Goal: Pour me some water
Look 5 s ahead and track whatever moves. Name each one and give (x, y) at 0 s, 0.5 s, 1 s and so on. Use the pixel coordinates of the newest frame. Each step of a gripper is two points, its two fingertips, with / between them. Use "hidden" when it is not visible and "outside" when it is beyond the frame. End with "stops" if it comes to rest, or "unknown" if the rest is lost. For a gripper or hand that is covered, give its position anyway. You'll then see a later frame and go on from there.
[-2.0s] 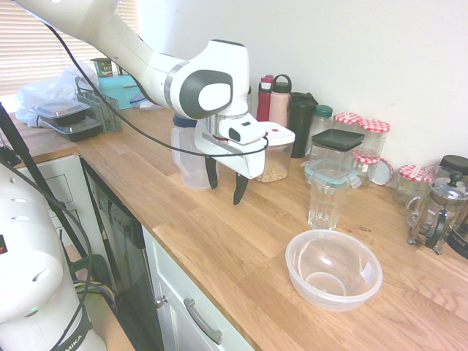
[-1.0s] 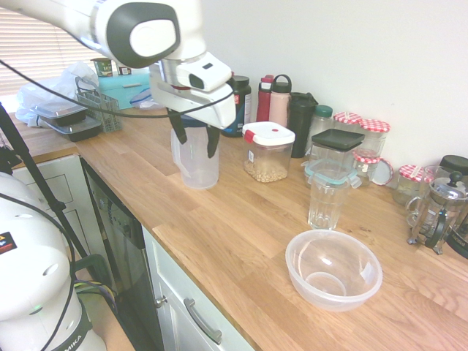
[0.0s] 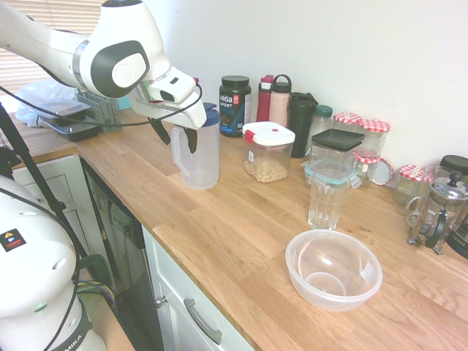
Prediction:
clear pitcher with blue lid: (197, 146) (197, 146) (197, 146) (196, 144) (190, 134) (203, 126) (257, 122) (314, 142) (371, 162) (393, 181) (390, 193)
gripper: (193, 147)/(170, 140) (192, 147)/(175, 142) (187, 144)/(180, 143) (184, 142)/(182, 141) (179, 126)/(177, 126) (187, 119)/(184, 119) (255, 97)/(250, 97) (348, 124)/(344, 124) (400, 112)/(395, 113) (386, 147)/(382, 148) (389, 147)/(385, 149)

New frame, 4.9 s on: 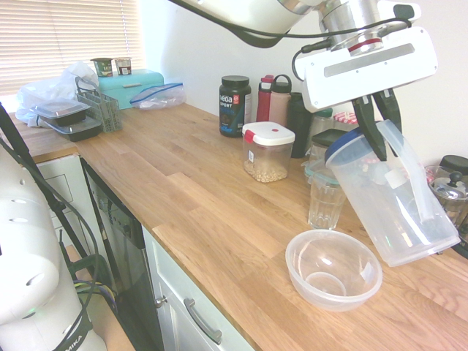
clear pitcher with blue lid: (390, 193) (389, 194) (387, 195) (386, 197) (369, 174) (267, 134) (213, 125) (197, 133) (193, 142) stops
gripper: (392, 147)/(388, 148) (385, 145)/(382, 146) (379, 148)/(375, 150) (378, 152)/(375, 154) (380, 126)/(376, 127) (271, 115)/(267, 116) (198, 114)/(195, 113) (180, 129)/(179, 128) (178, 139)/(176, 138) (180, 137)/(179, 136) (182, 139)/(175, 137)

